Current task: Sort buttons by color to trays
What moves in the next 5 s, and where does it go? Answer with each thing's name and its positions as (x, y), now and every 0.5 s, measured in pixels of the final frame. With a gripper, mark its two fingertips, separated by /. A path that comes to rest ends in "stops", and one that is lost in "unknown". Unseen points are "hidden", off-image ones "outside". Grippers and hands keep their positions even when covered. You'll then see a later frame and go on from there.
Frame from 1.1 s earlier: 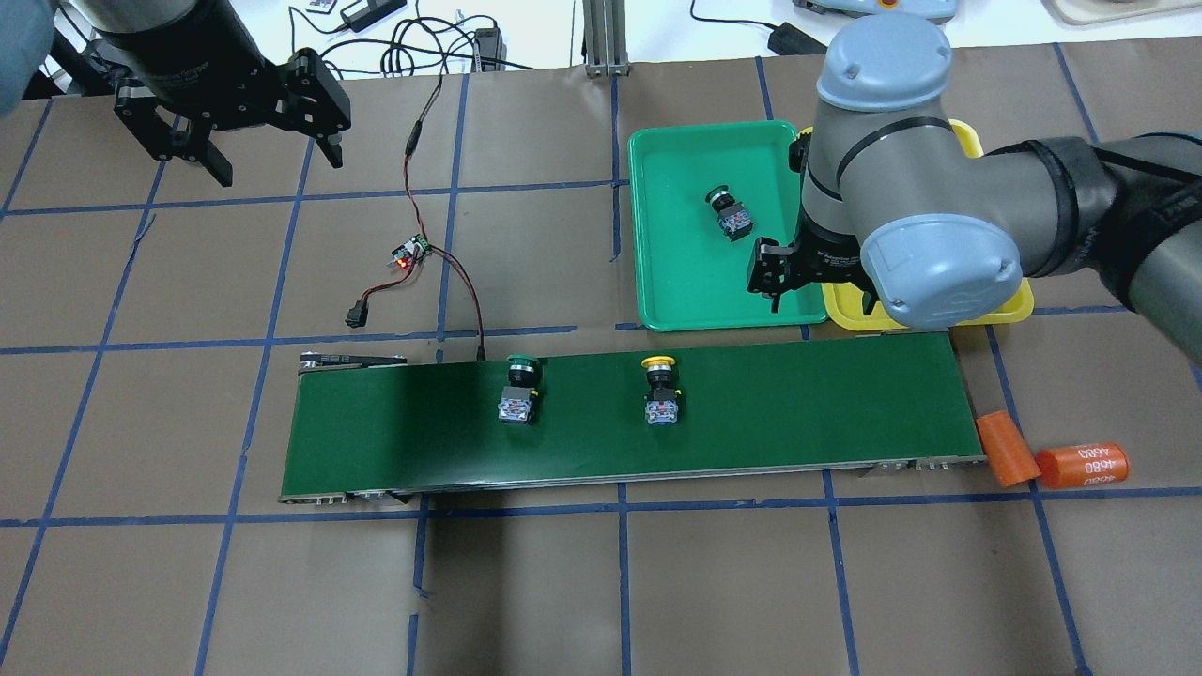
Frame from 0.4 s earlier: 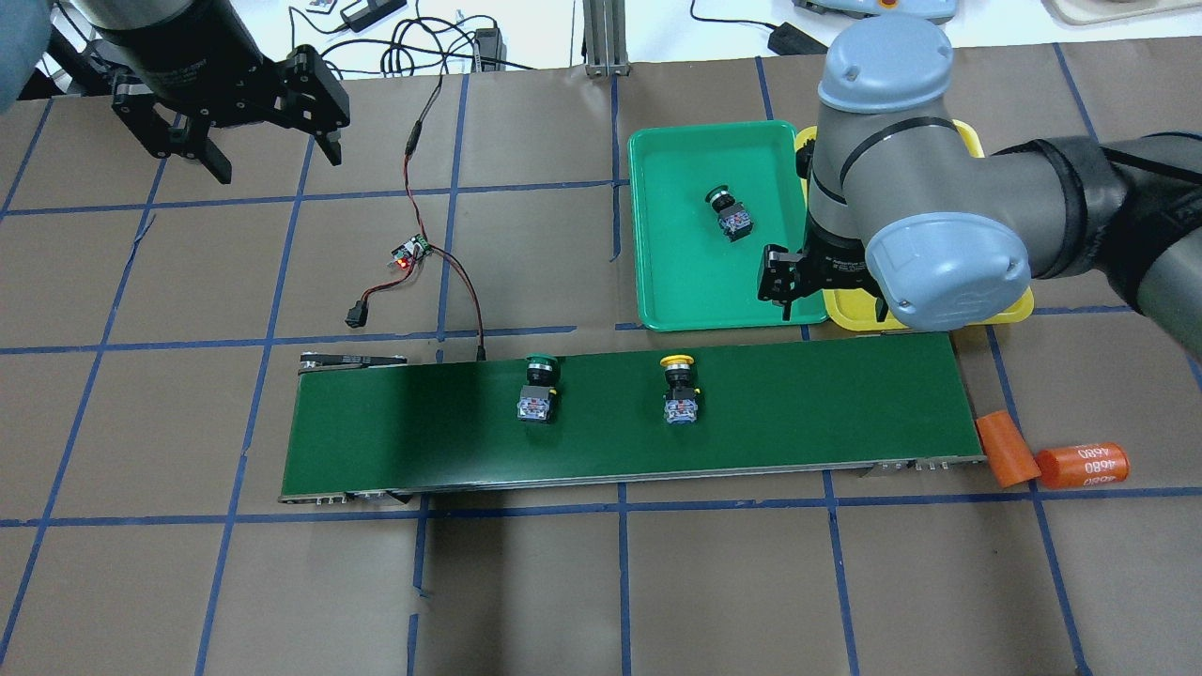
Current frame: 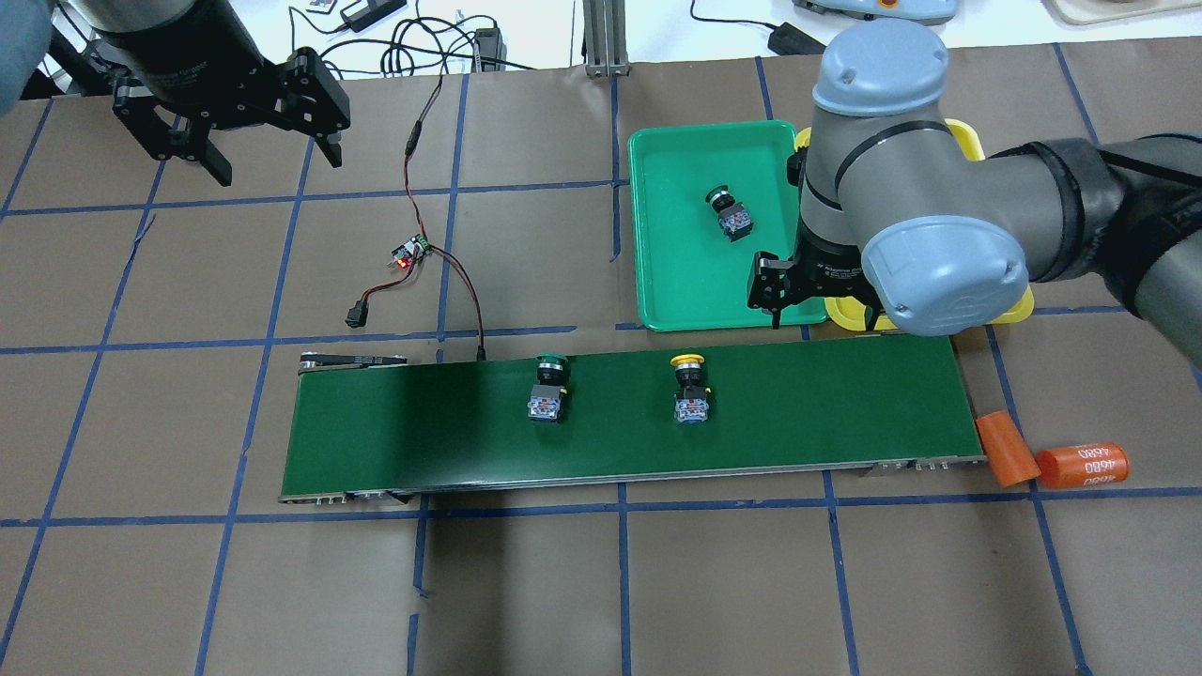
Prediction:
yellow-capped push button: (691, 389) (703, 388) (716, 387) (735, 386) (755, 383) (804, 325) (858, 259) (887, 227) (883, 239) (881, 248) hidden
green-capped push button: (548, 389) (560, 388) (574, 387) (590, 386) (603, 385) (618, 384) (632, 382) (647, 381) (661, 380) (676, 379) (686, 379)
robot's right gripper: (779, 321)/(865, 323) (719, 339)/(799, 343) (687, 363)/(763, 367) (692, 377)/(763, 380) (743, 382)/(772, 381) (762, 337)/(792, 338) (838, 244)/(868, 245) (882, 214)/(912, 214) (854, 217)/(938, 216) (787, 280)/(875, 284) (727, 327)/(810, 335)

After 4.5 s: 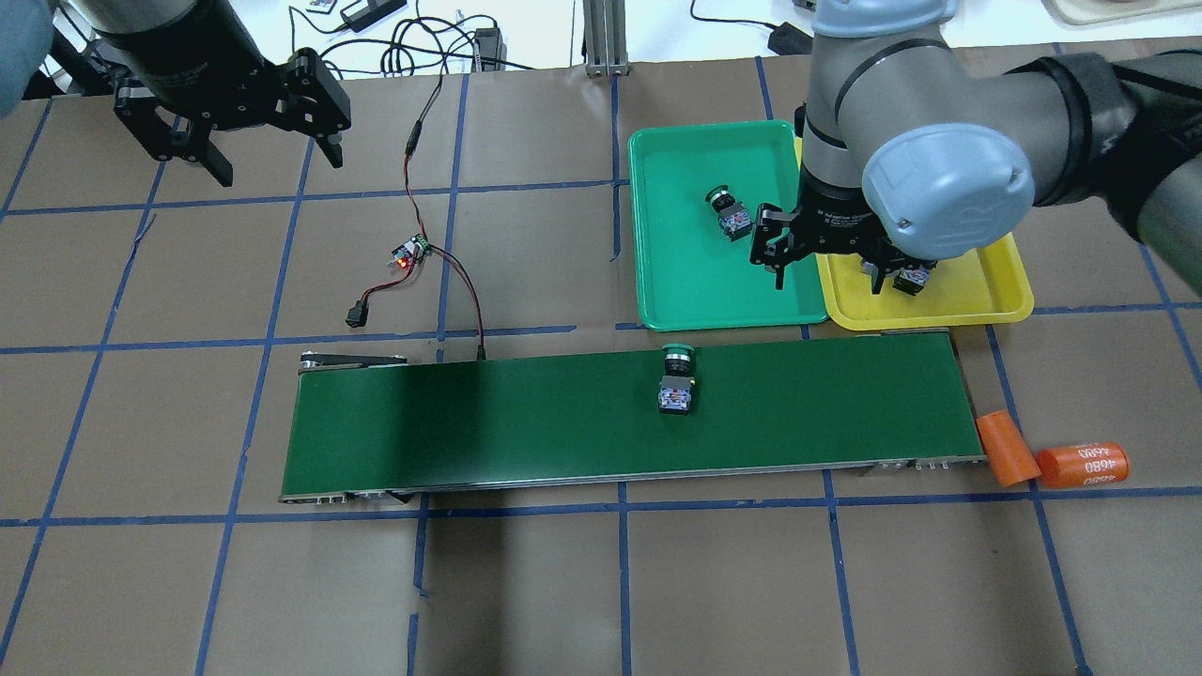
green-capped push button: (676, 379) (686, 379) (701, 379) (721, 379) (735, 374) (752, 350) (760, 268) (758, 257) stops
robot's right gripper: (785, 282)/(872, 286) (725, 328)/(808, 336) (700, 363)/(779, 372) (692, 372)/(768, 383) (713, 380)/(754, 386) (736, 355)/(767, 359) (748, 253)/(779, 257) (733, 232)/(794, 242) (760, 230)/(844, 244) (794, 248)/(892, 258) (805, 246)/(906, 255)

